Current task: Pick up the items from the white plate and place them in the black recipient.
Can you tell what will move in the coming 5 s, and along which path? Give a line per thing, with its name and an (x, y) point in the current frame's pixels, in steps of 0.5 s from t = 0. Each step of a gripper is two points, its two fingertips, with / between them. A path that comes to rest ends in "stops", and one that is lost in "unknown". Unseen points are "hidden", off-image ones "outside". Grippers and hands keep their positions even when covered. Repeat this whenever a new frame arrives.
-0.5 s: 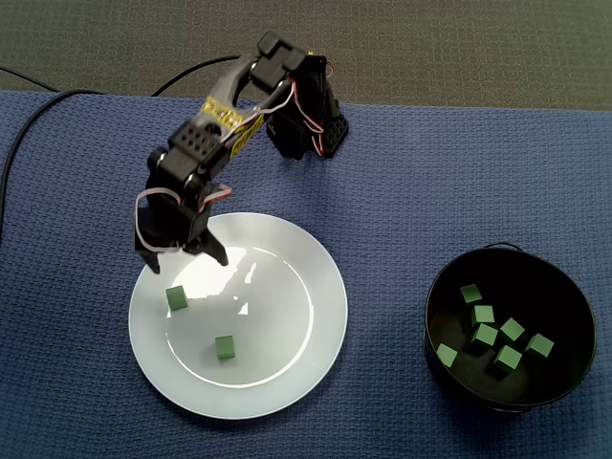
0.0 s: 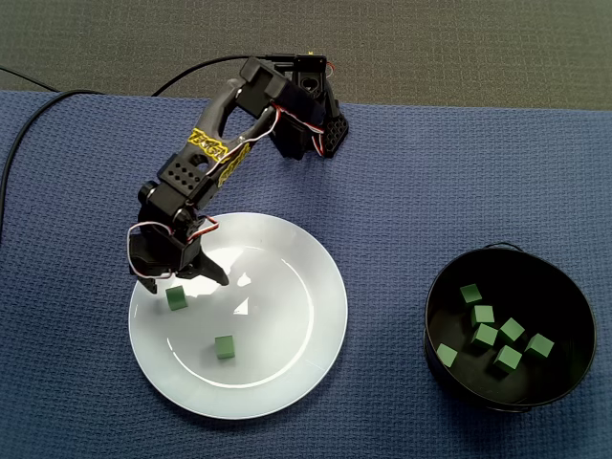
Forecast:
green cube: (176, 297) (175, 294) (173, 291) (194, 240) (469, 253) (532, 330) (527, 369) (525, 380) stops
gripper: (152, 297)/(206, 305) (151, 308)/(185, 315) (162, 302)/(165, 303) (152, 252)/(153, 254) (489, 247)/(492, 247) (516, 329)/(528, 332) (354, 314)/(383, 335) (237, 298)/(223, 340) (226, 310)/(215, 355) (226, 323)/(221, 352) (227, 324)/(227, 327)

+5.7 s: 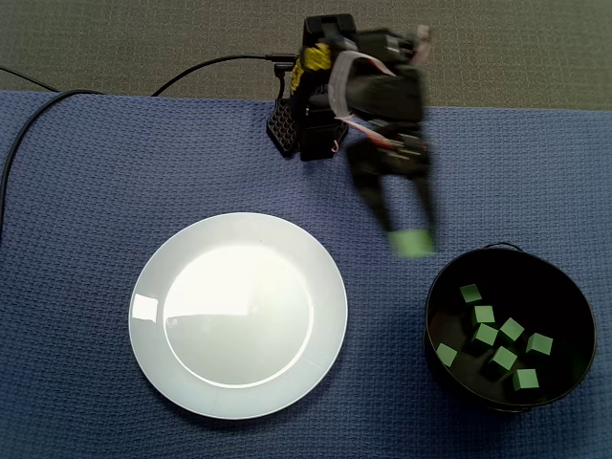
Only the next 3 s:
green cube: (412, 243) (508, 308) (496, 310) stops
gripper: (397, 256)/(401, 255) (499, 317)/(503, 317) (464, 269)/(502, 259) (315, 205)/(335, 205) (282, 237)/(285, 238) (300, 205)/(300, 205) (306, 204)/(312, 204)

